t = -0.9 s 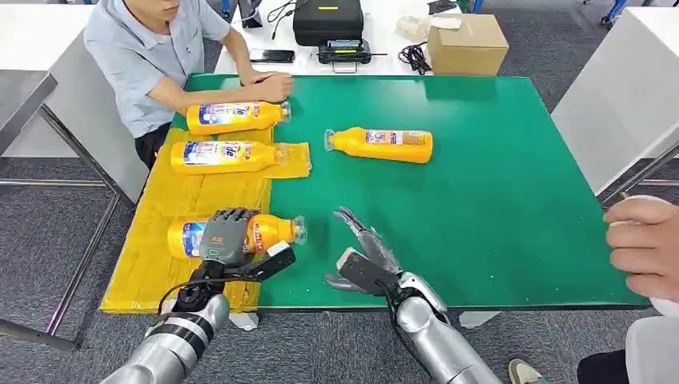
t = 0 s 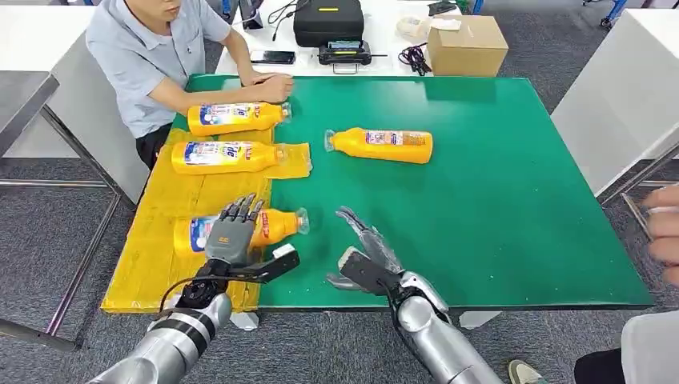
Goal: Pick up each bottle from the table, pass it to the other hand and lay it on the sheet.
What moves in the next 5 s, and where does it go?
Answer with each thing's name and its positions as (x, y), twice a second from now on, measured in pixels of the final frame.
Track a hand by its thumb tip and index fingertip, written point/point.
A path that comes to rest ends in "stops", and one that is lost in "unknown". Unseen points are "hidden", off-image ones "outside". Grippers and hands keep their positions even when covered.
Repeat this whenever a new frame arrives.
orange detergent bottle: (240, 230) (239, 230) (238, 229) (235, 224) (230, 214) (225, 205) (222, 187) (221, 171) stops
orange detergent bottle: (381, 144) (382, 144) (383, 144) (386, 164) (390, 198) (395, 232) (397, 245) stops
orange detergent bottle: (227, 156) (227, 156) (227, 156) (227, 156) (227, 156) (227, 156) (226, 153) (225, 146) stops
left robot hand: (258, 252)/(262, 200) (281, 256)/(263, 196) (305, 260)/(264, 191) (317, 266)/(269, 191) (323, 272)/(277, 193) (329, 278)/(284, 196) (335, 283)/(290, 200) (341, 284)/(296, 201) (346, 289)/(305, 206) (350, 294)/(312, 211) (352, 296)/(316, 213)
right robot hand: (327, 277)/(337, 211) (340, 272)/(360, 208) (352, 266)/(382, 204) (371, 267)/(404, 207) (392, 271)/(424, 213) (414, 276)/(445, 220) (418, 274)/(449, 218) (415, 268)/(441, 213) (411, 264)/(435, 211) (406, 263)/(428, 211) (403, 264)/(420, 213)
seated person's left-side hand: (283, 77)/(293, 88) (307, 99)/(314, 113) (331, 120)/(336, 138) (322, 141)/(326, 160) (291, 162)/(295, 180) (260, 183)/(264, 200) (249, 164)/(250, 188) (252, 109)/(255, 128) (271, 64)/(278, 75) (288, 63)/(295, 73) (296, 84)/(303, 93)

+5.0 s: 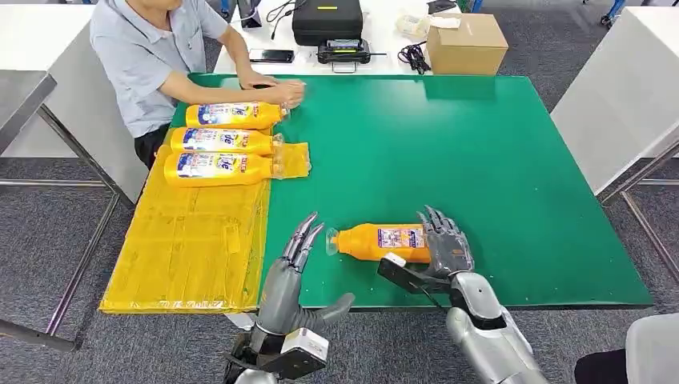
orange detergent bottle: (394, 242) (394, 241) (394, 238) (391, 230) (381, 223) (354, 222) (337, 216) (314, 221) (291, 242) (289, 243) (286, 246)
left robot hand: (352, 296)/(316, 213) (356, 300)/(327, 216) (363, 303)/(336, 219) (363, 301)/(333, 216) (352, 290)/(313, 211) (334, 273)/(288, 209) (341, 278)/(302, 214) (337, 273)/(304, 210) (326, 260)/(295, 203) (320, 259)/(293, 211) (316, 259)/(291, 217)
right robot hand: (403, 264)/(420, 213) (405, 263)/(424, 209) (408, 259)/(424, 209) (412, 260)/(423, 213) (406, 263)/(415, 217) (378, 267)/(389, 217) (359, 263)/(369, 210) (338, 269)/(345, 213) (323, 286)/(322, 226) (321, 288)/(317, 227) (320, 291)/(314, 224)

